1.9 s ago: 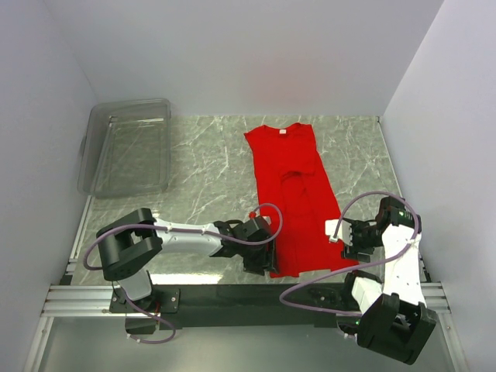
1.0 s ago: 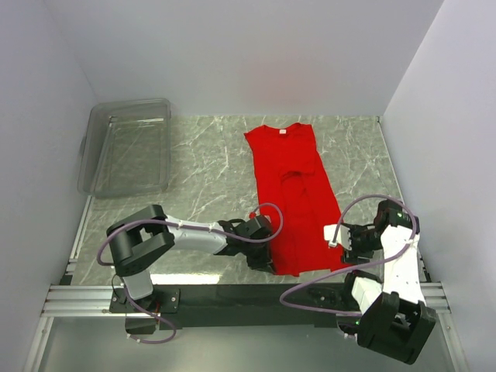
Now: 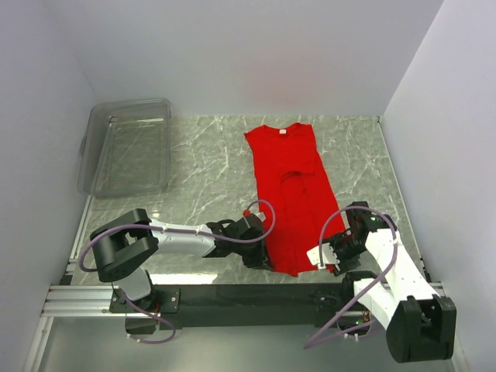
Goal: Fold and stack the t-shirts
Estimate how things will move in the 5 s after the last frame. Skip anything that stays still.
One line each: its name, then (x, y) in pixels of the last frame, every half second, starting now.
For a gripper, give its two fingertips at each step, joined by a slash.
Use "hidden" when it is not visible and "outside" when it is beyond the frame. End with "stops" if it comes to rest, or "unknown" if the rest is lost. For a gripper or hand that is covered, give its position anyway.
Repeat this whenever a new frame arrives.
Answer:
red t-shirt: (299, 201) (299, 201) (299, 201) (299, 200) (298, 199) (296, 197) (295, 192) (294, 189) (293, 183) (292, 177) (291, 176)
robot's left gripper: (273, 268)/(273, 268) (274, 268)/(274, 268) (273, 268)/(273, 268) (275, 266)/(275, 266) (274, 265)/(274, 265) (272, 255)/(272, 255) (263, 240)/(263, 240) (273, 228)/(273, 228) (269, 211)/(269, 211) (274, 189)/(274, 189) (267, 186)/(267, 186)
robot's right gripper: (338, 266)/(330, 250) (343, 267)/(333, 252) (339, 268)/(330, 257) (333, 263)/(330, 259) (330, 260)/(330, 260) (326, 253)/(326, 253) (318, 236)/(318, 236) (320, 233)/(320, 233) (325, 215)/(325, 215) (318, 194)/(318, 194) (315, 187)/(315, 187)

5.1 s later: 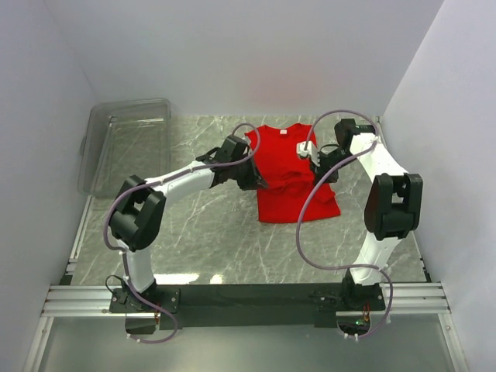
robot's left gripper: (267, 186)/(267, 186) (265, 179)/(265, 179) (264, 177)/(264, 177) (263, 176)/(263, 176) (252, 171)/(263, 165) (242, 167)/(255, 161) (251, 213)/(264, 209) (255, 221)/(268, 216) (258, 221)/(270, 215) (261, 220)/(268, 216) (265, 216)/(265, 216)
robot's right gripper: (314, 184)/(314, 184) (313, 183)/(313, 183) (312, 177)/(312, 177) (311, 173)/(311, 173) (310, 159)/(316, 149) (326, 162)/(331, 156) (334, 208)/(335, 194) (335, 210)/(334, 196) (333, 213)/(331, 200) (331, 214)/(329, 201) (330, 210)/(329, 203)

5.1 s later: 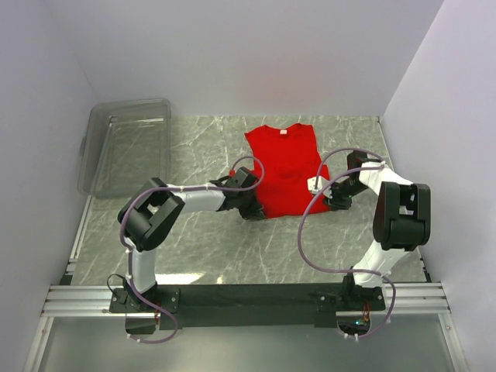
red t-shirt: (290, 172) (287, 177) (287, 189) (284, 195) (281, 200) (278, 203) (277, 201) (276, 197) (273, 194) stops
robot's left gripper: (265, 216)/(265, 216) (259, 220)/(259, 220) (256, 227)/(256, 227) (245, 228)/(245, 228) (240, 213)/(240, 213) (240, 197)/(240, 197) (239, 186)/(239, 186) (237, 183)/(237, 183) (227, 175)/(237, 170) (235, 162)/(239, 161) (246, 178)/(247, 177)
robot's right gripper: (330, 209)/(329, 204) (329, 208)/(329, 208) (331, 220)/(331, 220) (333, 222)/(333, 222) (324, 203)/(324, 203) (317, 185)/(317, 185) (312, 176)/(312, 176) (308, 172)/(308, 172) (302, 157)/(309, 152) (297, 160)/(297, 160) (295, 173)/(295, 173)

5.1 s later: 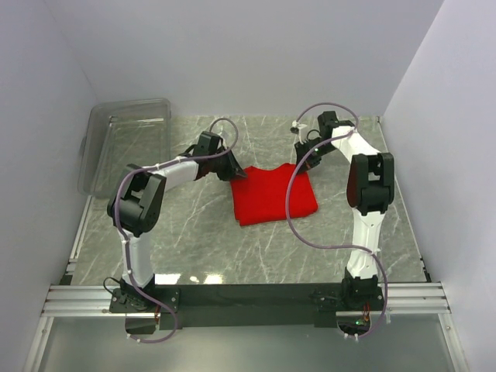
red t-shirt: (273, 194) (273, 194) (273, 194) (273, 194) (273, 194) (272, 194) (272, 195) (272, 195) (274, 193) (305, 170) (335, 151)
robot's left gripper: (245, 177)/(246, 176) (236, 178)/(238, 178) (229, 172)/(237, 169) (234, 178)/(243, 175) (247, 212)/(255, 209) (237, 212)/(249, 210) (196, 189)/(215, 185) (190, 210)/(207, 202) stops
robot's right gripper: (295, 173)/(295, 173) (302, 167)/(302, 167) (307, 165)/(307, 165) (306, 188)/(306, 188) (305, 198)/(305, 198) (314, 193)/(316, 192) (304, 193)/(318, 194) (294, 194)/(307, 196) (299, 197)/(299, 197) (333, 157)/(333, 157) (366, 154)/(366, 154)

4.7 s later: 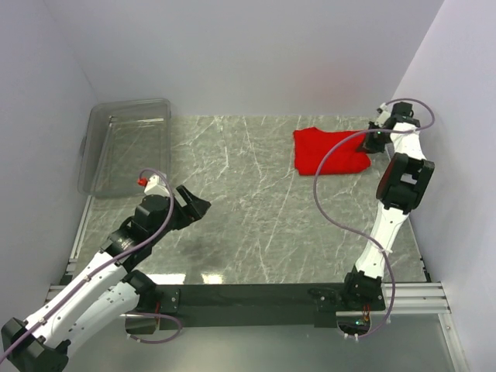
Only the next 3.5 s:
robot's left gripper: (191, 211)/(209, 203) (192, 212)/(210, 204) (186, 202)/(207, 194) (170, 192)/(194, 182) (161, 198)/(185, 187) (156, 204)/(180, 192) (155, 207)/(179, 194) unknown
robot's right gripper: (356, 152)/(356, 152) (361, 154)/(376, 159) (367, 151)/(388, 149) (355, 178)/(377, 171) (359, 177)/(385, 176) (360, 178)/(386, 180) (362, 178)/(389, 183) unknown

